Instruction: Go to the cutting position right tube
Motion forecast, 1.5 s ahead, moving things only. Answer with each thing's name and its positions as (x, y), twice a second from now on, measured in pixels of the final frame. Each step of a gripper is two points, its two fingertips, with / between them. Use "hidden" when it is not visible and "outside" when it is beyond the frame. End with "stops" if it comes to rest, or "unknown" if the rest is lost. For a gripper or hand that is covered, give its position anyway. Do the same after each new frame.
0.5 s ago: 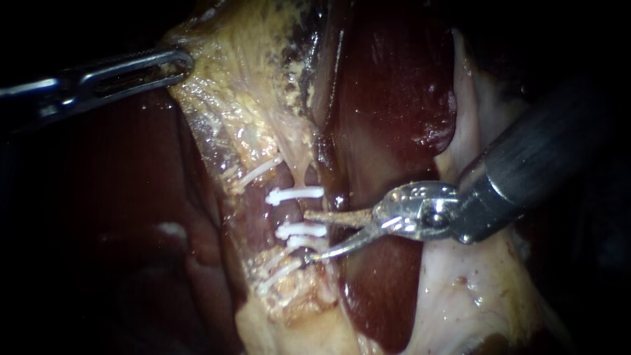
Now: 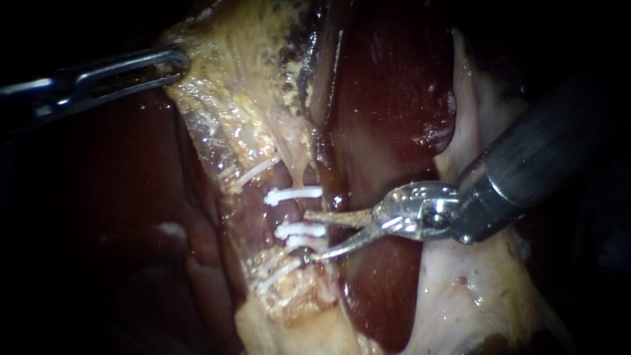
yellowish gallbladder with clipped tubes: (259, 122) (240, 116) stops
left gripper: (189, 59)/(184, 71) (159, 53)/(155, 67) (159, 57)/(154, 70) (159, 59)/(154, 71)
right gripper: (305, 215)/(310, 258) (299, 204)/(295, 242) (286, 198)/(272, 229) (275, 202)/(257, 229)

